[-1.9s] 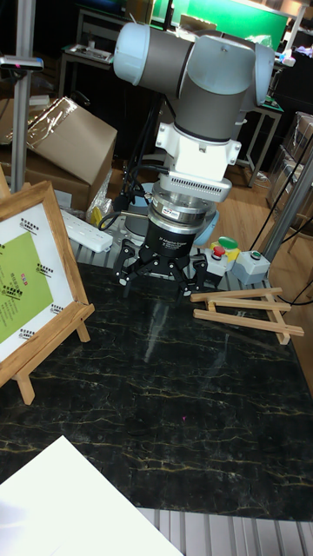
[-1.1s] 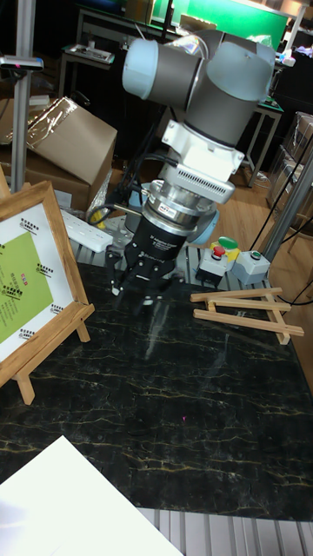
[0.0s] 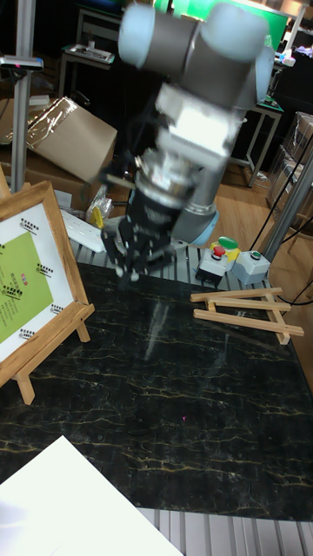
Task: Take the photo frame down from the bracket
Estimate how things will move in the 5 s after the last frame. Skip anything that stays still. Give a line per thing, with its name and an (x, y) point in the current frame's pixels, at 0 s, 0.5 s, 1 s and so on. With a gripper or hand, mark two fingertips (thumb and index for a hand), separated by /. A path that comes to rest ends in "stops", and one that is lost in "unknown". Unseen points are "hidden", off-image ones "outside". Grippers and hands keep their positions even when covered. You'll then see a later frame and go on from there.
black two-finger gripper: (120, 289)/(125, 290) (116, 273)/(120, 275) (111, 257)/(116, 259) (108, 252)/(113, 254) (105, 251)/(110, 253) (97, 232)/(102, 233) (89, 212)/(94, 213) (71, 198)/(92, 203) (59, 195)/(86, 201) (51, 194)/(77, 200) (49, 193)/(75, 200)

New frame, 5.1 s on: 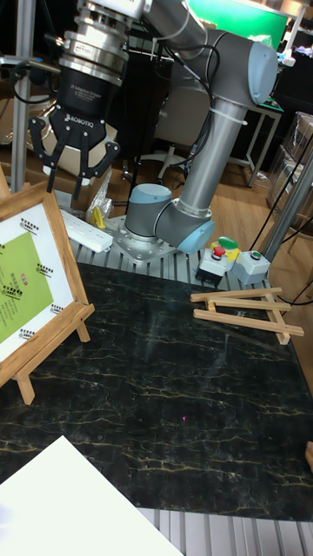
wooden photo frame: (4, 288) (4, 288) (4, 288) (4, 288) (4, 288) (4, 288) (4, 288) (4, 288) (14, 281) (40, 266) (52, 258)
jar with green and yellow lid: hidden hidden hidden hidden hidden hidden hidden (246, 380) (244, 380) (239, 381) (239, 380)
black two-finger gripper: (48, 192)/(75, 199) (50, 192)/(78, 199) (41, 188)/(70, 195) (24, 184)/(55, 191) (16, 181)/(47, 188) (16, 184)/(46, 190) (15, 186)/(45, 192) (14, 189)/(44, 194) (16, 189)/(45, 193) (20, 186)/(50, 191) (31, 183)/(60, 187)
hand on the left: (311, 446)/(308, 444) (311, 447)/(309, 445) (311, 447)/(309, 445) (311, 447)/(309, 445) (311, 447)/(309, 445) outside outside (275, 363)/(228, 363) (271, 362)/(225, 364) (261, 361)/(218, 368) (261, 362)/(219, 367)
hand on the right: outside outside outside outside outside outside outside (162, 300)/(156, 282) (151, 288)/(147, 272) (122, 259)/(122, 246) (153, 278)/(152, 265)

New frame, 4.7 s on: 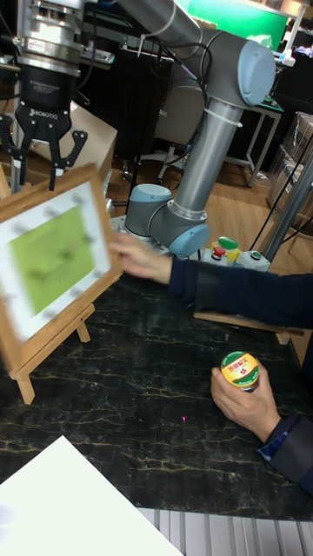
wooden photo frame: (50, 259) (53, 258) (57, 256) (57, 256) (57, 256) (57, 256) (57, 256) (55, 257) (51, 260) (47, 263) (47, 263)
jar with green and yellow lid: (236, 382) (240, 378) (244, 375) stops
black two-finger gripper: (22, 185)/(51, 190) (36, 181)/(65, 185) (51, 177)/(79, 181) (53, 177)/(82, 180) (53, 177)/(81, 181) (52, 177)/(80, 180) (50, 174)/(78, 177) (49, 173)/(77, 176) (48, 176)/(76, 179) (47, 179)/(75, 181) (49, 184)/(77, 186)
hand on the left: (257, 361)/(215, 370) (263, 362)/(221, 364) (270, 364)/(227, 359) (272, 364)/(229, 356) (274, 364)/(231, 354) (274, 363)/(231, 353) (272, 361)/(229, 354) stops
hand on the right: (111, 247)/(112, 236) (182, 298)/(178, 285) (254, 350)/(243, 334) (270, 363)/(260, 347) (273, 366)/(265, 352) (245, 351)/(239, 332) (169, 309)/(165, 278) (141, 295)/(136, 261) (183, 324)/(175, 302) (224, 353)/(213, 342) (240, 363)/(227, 350)

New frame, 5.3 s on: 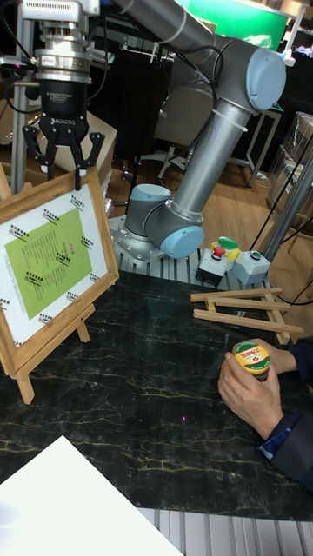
wooden photo frame: (47, 263) (50, 264) (52, 265) (58, 266) (65, 268) (71, 268) (83, 266) (94, 264) (123, 266) (152, 271) (186, 279)
large wooden easel: (26, 292) (26, 292) (26, 292) (30, 294) (35, 296) stops
black two-finger gripper: (51, 188)/(78, 190) (56, 191)/(80, 194) (60, 195)/(82, 197) (67, 197)/(84, 199) (74, 198)/(86, 200) (80, 198)/(89, 200) (91, 194)/(100, 196) (102, 191)/(111, 193) (127, 191)/(138, 192) (152, 195)/(164, 195) (183, 201)/(194, 201)

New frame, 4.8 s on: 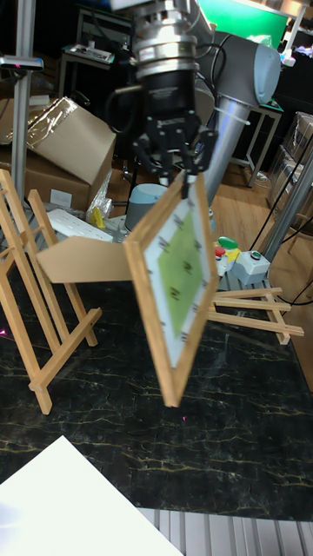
wooden photo frame: (176, 276) (202, 282) (182, 285) (156, 286) (150, 285) (198, 297) (236, 306) (254, 308) (273, 311) (291, 311) (306, 307)
black two-finger gripper: (174, 199)/(185, 198) (196, 205)/(208, 204) (179, 209)/(190, 210) (158, 213)/(169, 214) (149, 212)/(161, 214) (186, 222)/(199, 223) (216, 229)/(230, 230) (234, 237)/(248, 237) (253, 245)/(266, 244) (271, 251)/(283, 249) (284, 253)/(297, 251)
hand on the right: outside outside outside outside outside outside (277, 345)/(270, 347) (284, 351)/(276, 348) (290, 357)/(283, 349) (294, 361)/(286, 351) (294, 361)/(287, 354)

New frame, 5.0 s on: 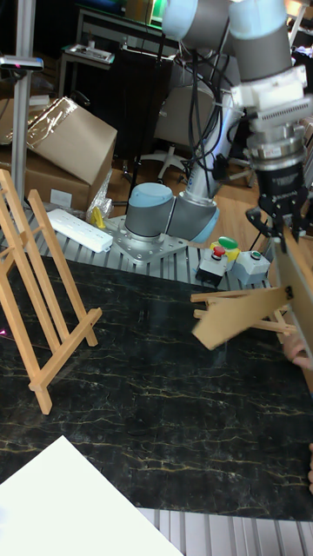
wooden photo frame: (306, 307) (305, 322) (304, 332) (300, 338) (297, 343) (297, 345) (303, 338) (309, 331) (311, 325) (302, 331) (294, 336)
small wooden easel: (249, 311) (247, 304) (245, 300) (245, 299) (244, 299) (244, 298) (243, 297) stops
black two-finger gripper: (284, 253)/(297, 251) (283, 274)/(295, 271) (281, 287)/(293, 285) (276, 293)/(289, 290) (272, 299)/(284, 296) (271, 301)/(283, 298) (276, 298)/(288, 294) (281, 294)/(293, 290) (285, 291)/(295, 286) (273, 296)/(283, 291) (264, 300)/(273, 295)

